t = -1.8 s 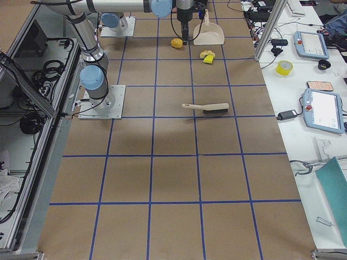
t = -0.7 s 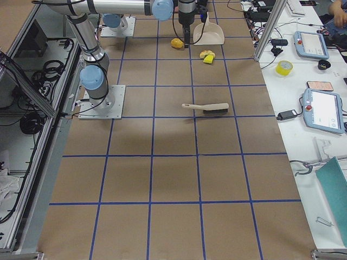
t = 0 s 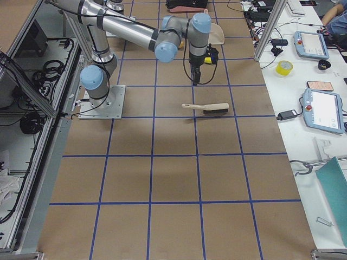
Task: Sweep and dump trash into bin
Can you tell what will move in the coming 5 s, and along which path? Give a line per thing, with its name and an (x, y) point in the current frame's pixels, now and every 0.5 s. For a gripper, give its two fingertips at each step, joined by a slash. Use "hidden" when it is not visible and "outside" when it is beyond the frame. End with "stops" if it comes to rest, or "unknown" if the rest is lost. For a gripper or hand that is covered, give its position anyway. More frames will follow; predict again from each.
beige hand brush: (209, 108) (209, 108) (209, 108) (209, 108) (209, 107) (209, 107) (209, 106) (209, 94) (208, 81) (208, 68) (205, 63)
robot's left gripper: (206, 5)/(196, 8) (211, 10)/(201, 13) (212, 15)/(202, 17) (213, 18)/(202, 20) (212, 21)/(201, 23) (211, 24)/(201, 25) (210, 26)/(200, 27) (207, 28)/(203, 28) stops
robot's right gripper: (193, 74)/(195, 86) (196, 91)/(199, 103) (195, 99)/(197, 111) (193, 101)/(195, 112) (193, 103)/(194, 112) (192, 106)/(193, 111) (194, 105)/(194, 108) (196, 96)/(197, 99) (196, 80)/(196, 82) (194, 67)/(194, 70) (190, 62)/(190, 65)

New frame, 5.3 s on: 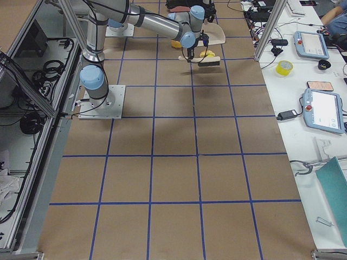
beige hand brush: (203, 61) (202, 57) (202, 49) (202, 42) (201, 40) (200, 39) (194, 45) (188, 49) (181, 48) (174, 47) (175, 41)
beige dustpan: (210, 32) (210, 32) (210, 32) (210, 32) (209, 32) (208, 32) (203, 29) (197, 27) (190, 28) (183, 29) (182, 29)
orange potato-like lump: (177, 43) (177, 43) (177, 43) (177, 43) (177, 43) (177, 43) (177, 43) (177, 43) (177, 43) (177, 42) (178, 36)
yellow sponge piece: (209, 57) (209, 53) (209, 46) (210, 38) (209, 36) (207, 34) (202, 33) (197, 31) (190, 32) (183, 33) (183, 31)
curved bread piece: (207, 54) (207, 52) (207, 44) (206, 37) (206, 35) (204, 33) (200, 31) (195, 29) (188, 30) (181, 30) (180, 28)
robot's left gripper: (205, 28)/(204, 29) (205, 28)/(204, 28) (205, 28)/(204, 28) (206, 28)/(204, 28) (206, 28)/(204, 28) (206, 27)/(204, 27) (204, 25)/(203, 25) (196, 22)/(195, 22) (186, 23)/(185, 23) (182, 23)/(181, 23) (182, 23)/(181, 23)
robot's right gripper: (189, 60)/(189, 62) (189, 57)/(189, 59) (189, 49)/(189, 51) (189, 39)/(189, 41) (188, 33)/(187, 36) (188, 35)/(187, 37) (185, 40)/(185, 42) (175, 46)/(175, 48) (168, 46)/(168, 48) (162, 44)/(161, 46) (161, 39)/(160, 41)

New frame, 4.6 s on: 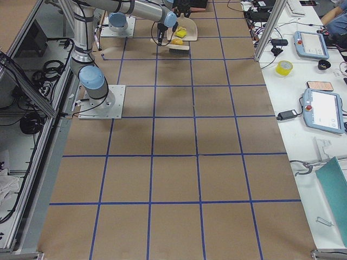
beige hand brush: (173, 47) (175, 40) (176, 34) (181, 36) (187, 41) (192, 46) (202, 63) (206, 78) (208, 94) (209, 108) (210, 108)
beige dustpan: (182, 29) (182, 29) (182, 29) (186, 25) (190, 19) (194, 14) (200, 2) hidden hidden hidden hidden
orange potato-like lump: (177, 42) (178, 35) (179, 29) hidden hidden hidden hidden hidden hidden hidden hidden
yellow sponge piece: (182, 34) (183, 31) (185, 29) (188, 25) (192, 20) (197, 16) hidden hidden hidden hidden hidden
robot's left gripper: (182, 23)/(181, 23) (182, 23)/(181, 23) (182, 23)/(181, 23) (183, 22)/(182, 22) (185, 21)/(183, 21) (188, 15)/(187, 16) outside outside outside outside outside
robot's right gripper: (161, 44)/(160, 46) (162, 37)/(161, 39) (165, 28)/(164, 30) (165, 28)/(164, 30) (168, 31)/(167, 33) (178, 41)/(177, 43) (187, 64)/(187, 66) (192, 88)/(192, 91) (194, 101)/(194, 104) (193, 107)/(194, 110) (193, 108)/(194, 111)

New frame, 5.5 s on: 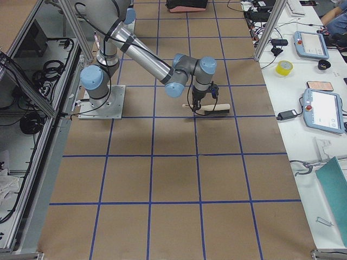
beige dustpan: hidden hidden hidden (208, 6) (213, 18) (211, 24) (209, 29) (209, 32) stops
robot's left gripper: outside outside outside outside (209, 14)/(208, 14) (209, 21)/(208, 21) (208, 25)/(206, 25) (209, 24)/(202, 25) (209, 14)/(199, 15) (203, 3)/(195, 8) outside
robot's right gripper: (193, 108)/(194, 111) (194, 105)/(195, 112) (195, 98)/(196, 108) (193, 73)/(193, 86) (191, 51)/(191, 62) (187, 42)/(187, 52) (187, 40)/(187, 51) (186, 40)/(186, 51) (185, 38)/(185, 49) stops

